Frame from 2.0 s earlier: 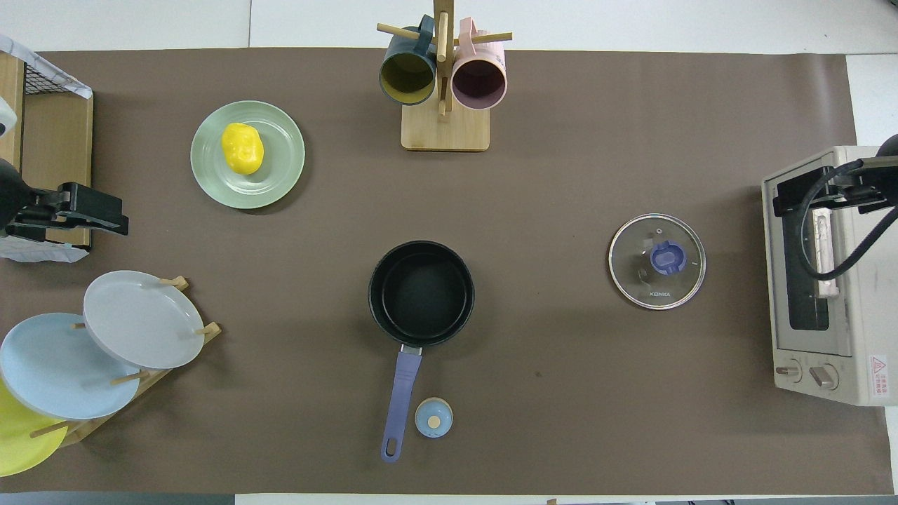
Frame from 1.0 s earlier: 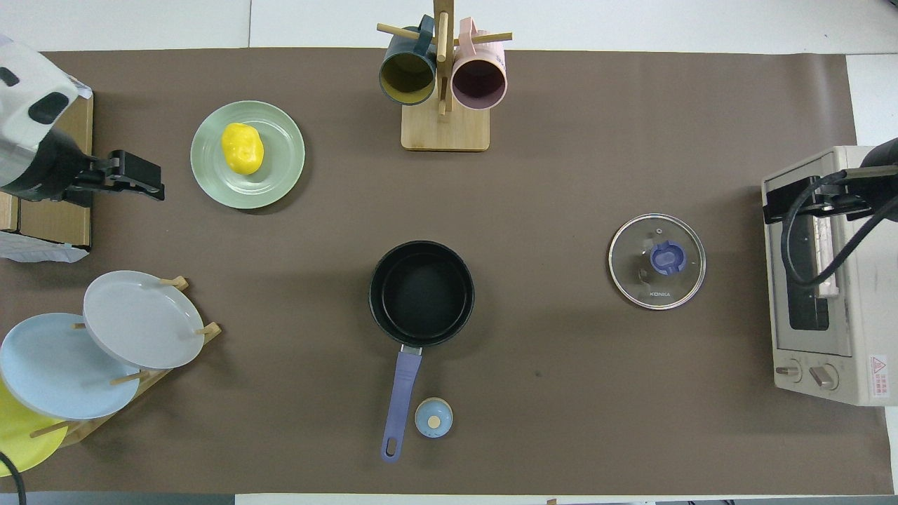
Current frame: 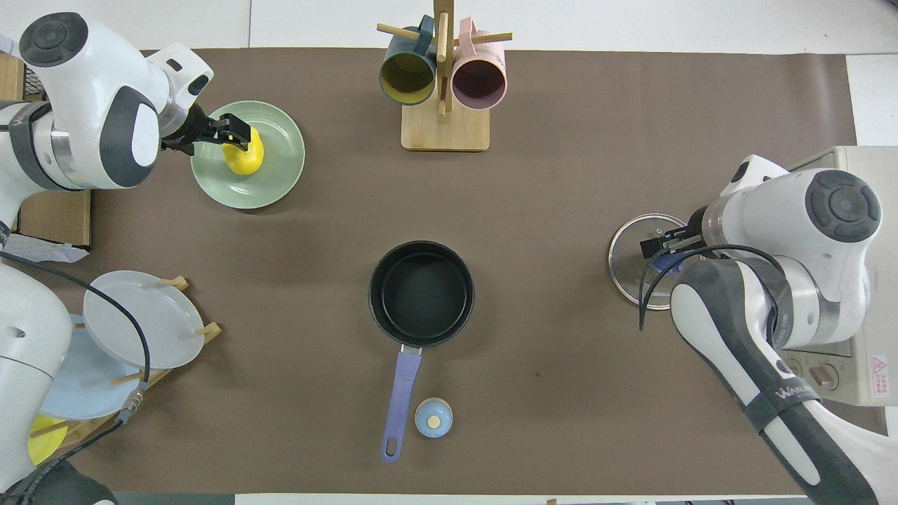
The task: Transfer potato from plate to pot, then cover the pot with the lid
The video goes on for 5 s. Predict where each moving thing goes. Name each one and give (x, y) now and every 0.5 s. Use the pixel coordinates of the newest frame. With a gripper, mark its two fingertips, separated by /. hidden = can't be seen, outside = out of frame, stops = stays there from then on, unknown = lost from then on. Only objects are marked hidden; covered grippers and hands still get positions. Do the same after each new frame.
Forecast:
yellow potato: (243, 147) (243, 147) (243, 147) (242, 146) (251, 151) (336, 237) (403, 289) (419, 300) stops
glass lid with blue knob: (657, 261) (657, 261) (656, 261) (656, 261) (662, 259) (672, 252) (619, 255) (614, 256) (613, 257) (611, 257) (583, 259)
robot's left gripper: (242, 143)/(192, 148) (255, 140)/(206, 144) (261, 145)/(213, 147) (258, 144)/(225, 146) (261, 140)/(223, 148) (366, 225)/(324, 233) (423, 278)/(385, 281) (434, 295)/(399, 296) (442, 294)/(407, 295) (448, 295)/(397, 294) (405, 261)/(348, 263)
robot's right gripper: (698, 232)/(648, 247) (689, 249)/(641, 264) (687, 252)/(642, 267) (679, 254)/(647, 266) (686, 248)/(652, 260) (703, 239)/(663, 252) (646, 244)/(605, 256) (642, 245)/(600, 258) (641, 246)/(600, 258) (641, 246)/(600, 258) (619, 248)/(577, 259)

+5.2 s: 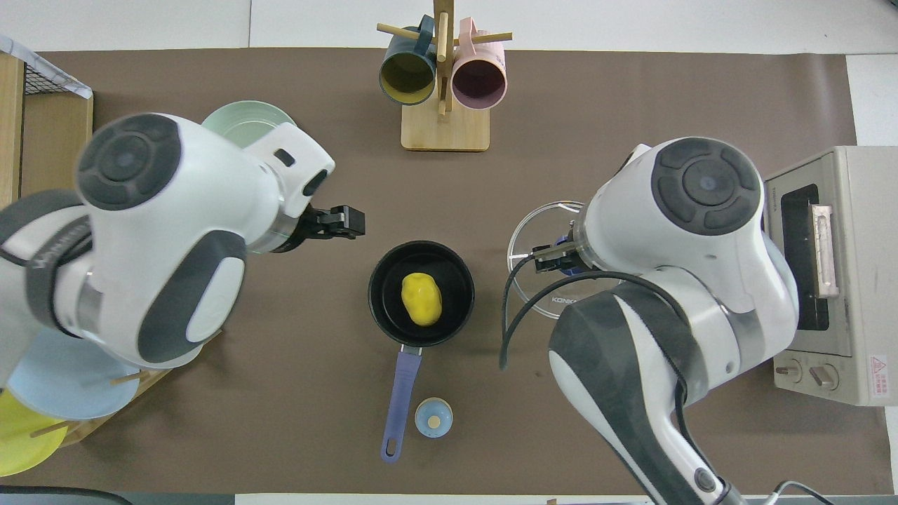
glass lid with blue knob: (567, 261) hidden hidden hidden hidden hidden hidden hidden hidden (422, 295) (422, 295)
robot's left gripper: (352, 230)/(290, 235) (154, 198)/(84, 203) (117, 212)/(43, 218) (111, 222)/(35, 228) (124, 222)/(49, 227) (127, 222)/(52, 227) (122, 224)/(47, 229) stops
robot's right gripper: (596, 253)/(554, 262) (477, 278)/(434, 282) (423, 286)/(383, 288) (428, 288)/(389, 291) (432, 292)/(393, 295) (436, 295)/(397, 297) (440, 295)/(401, 296) (440, 294)/(401, 295) (443, 293)/(398, 294) (457, 277)/(400, 276) (558, 227)/(491, 226)

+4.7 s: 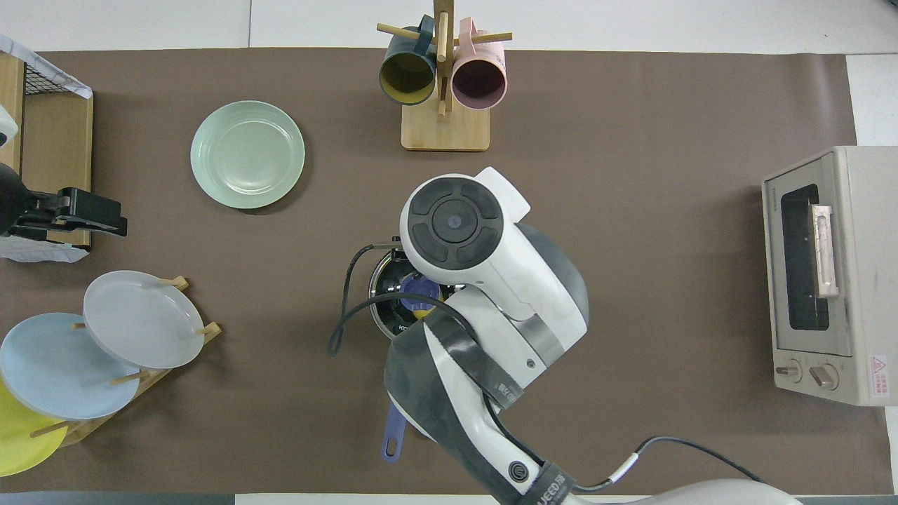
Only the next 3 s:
robot's right gripper: (479, 256)/(419, 254) (646, 218)/(572, 217) (780, 235)/(698, 240) (814, 235)/(731, 236) (840, 234)/(756, 230) (849, 234)/(765, 229) (877, 233)/(796, 229)

